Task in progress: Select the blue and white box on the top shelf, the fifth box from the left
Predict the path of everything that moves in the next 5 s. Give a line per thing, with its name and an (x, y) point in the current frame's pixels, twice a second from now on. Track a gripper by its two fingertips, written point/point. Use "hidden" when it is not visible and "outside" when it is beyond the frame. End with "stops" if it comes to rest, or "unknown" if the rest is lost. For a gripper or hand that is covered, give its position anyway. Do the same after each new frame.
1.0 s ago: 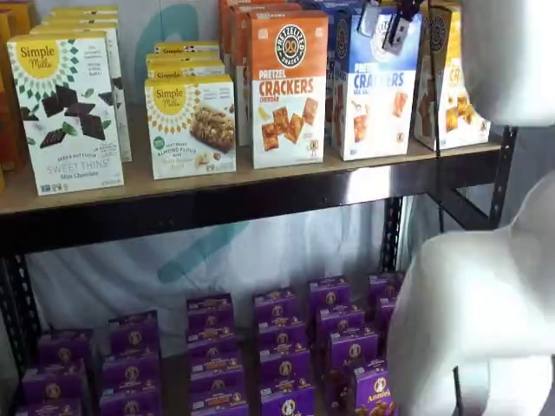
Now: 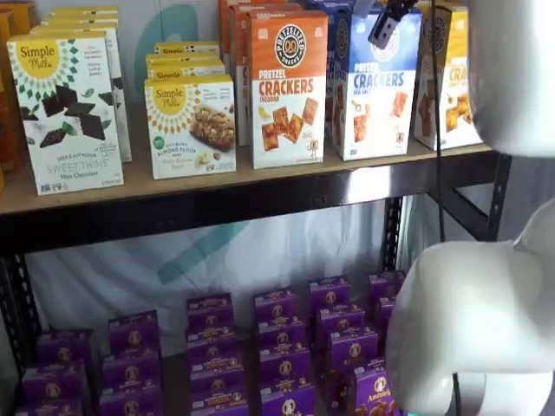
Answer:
robot gripper: (359, 16)/(377, 46) (361, 0)/(375, 27) (366, 3)/(377, 31) (369, 7)/(380, 34) (372, 11)/(384, 36) (375, 15)/(387, 39) (378, 24)/(389, 44) (381, 31)/(390, 48) stops

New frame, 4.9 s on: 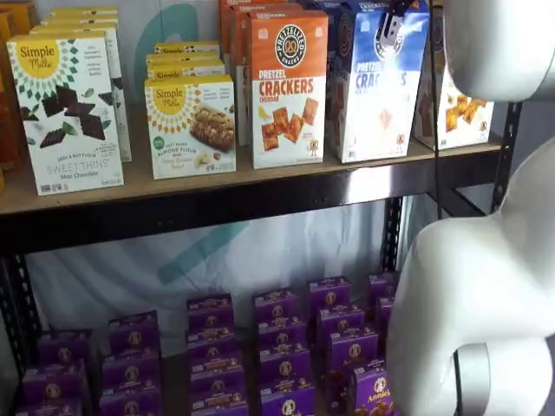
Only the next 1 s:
blue and white pretzel crackers box: (380, 82) (390, 95) (403, 112)
robot gripper: (380, 29)/(388, 44) (390, 41)/(399, 56) (404, 54)/(414, 71)

